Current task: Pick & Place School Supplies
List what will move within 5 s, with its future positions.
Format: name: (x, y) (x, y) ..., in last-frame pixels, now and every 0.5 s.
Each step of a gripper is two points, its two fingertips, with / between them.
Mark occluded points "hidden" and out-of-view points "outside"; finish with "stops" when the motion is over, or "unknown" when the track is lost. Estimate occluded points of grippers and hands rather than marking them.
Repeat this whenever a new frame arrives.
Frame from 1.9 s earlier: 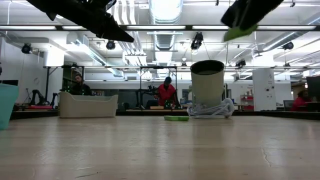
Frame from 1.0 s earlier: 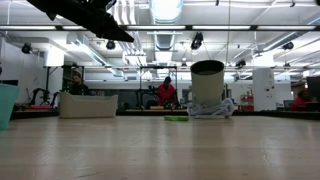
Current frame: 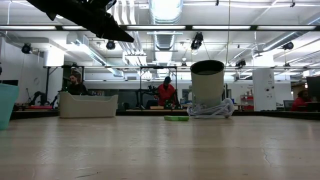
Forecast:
robot's right gripper: outside outside outside outside outside (265, 7)/(264, 17) (209, 14)/(211, 19) (190, 41)/(195, 42) (186, 64)/(191, 65) (184, 63)/(190, 63) (179, 70)/(187, 73)

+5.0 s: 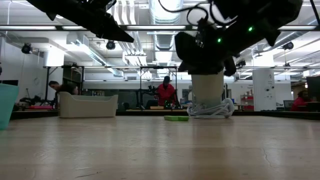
green eraser: (182, 118) (182, 118) (182, 118) (181, 117) (180, 117) (176, 115) (172, 112) (169, 100) (167, 84) hidden hidden
green eraser: (171, 118) (171, 118) (171, 118) (171, 118) (171, 118) (168, 118) (163, 119) (160, 119) stops
robot's right gripper: (179, 70)/(187, 73) (181, 99)/(188, 100) (180, 115)/(187, 115) (176, 119)/(183, 119) (176, 120)/(182, 121) (174, 121)/(177, 121) (175, 121)/(176, 121) (174, 104)/(175, 104) (181, 76)/(181, 76) (262, 26)/(260, 28) outside

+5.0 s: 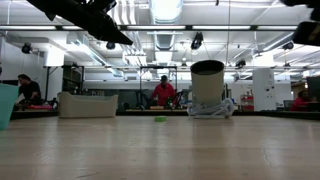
robot's right gripper: outside outside outside outside outside outside outside outside (181, 28)/(183, 34) (154, 64)/(158, 65) (151, 88)/(155, 89)

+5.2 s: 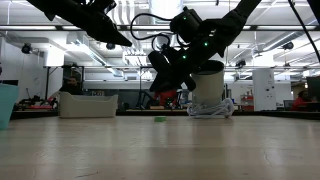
green eraser: (160, 119) (160, 119) (164, 119) (178, 120) (194, 121) (199, 121) (199, 121) (199, 121) (199, 121) (197, 121) (196, 121)
robot's right gripper: (150, 90)/(155, 92) (150, 114)/(154, 114) (158, 118)/(162, 118) (170, 124)/(173, 125) (206, 108)/(207, 109) (223, 89)/(219, 90) (208, 73)/(204, 72) (213, 88)/(209, 86) (208, 109)/(198, 104) (205, 117)/(194, 113) (205, 122)/(195, 118)

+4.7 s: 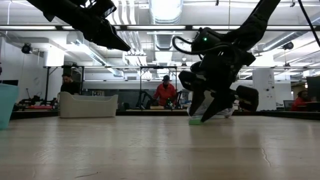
robot's right gripper: (201, 120)/(191, 115) (204, 121)/(196, 118) (202, 121)/(198, 119) (201, 121)/(198, 119) (204, 122)/(194, 118) (204, 121)/(192, 116) (205, 127)/(194, 124) (200, 122)/(195, 120) (190, 92)/(188, 91) (196, 106)/(190, 104) (201, 120)/(191, 116)

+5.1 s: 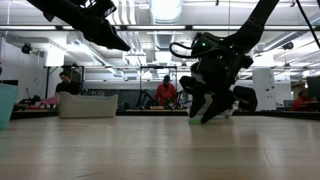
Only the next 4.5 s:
green eraser: (198, 120) (199, 121) (200, 121) (200, 121) (199, 115) (232, 84) (272, 46) (313, 8) hidden hidden
robot's right gripper: (201, 121)/(191, 117) (205, 125)/(195, 122) (210, 126)/(199, 124) (207, 124)/(201, 123) (204, 117)/(198, 116) (196, 79)/(191, 78) (231, 24)/(224, 26) outside/(309, 10) outside outside

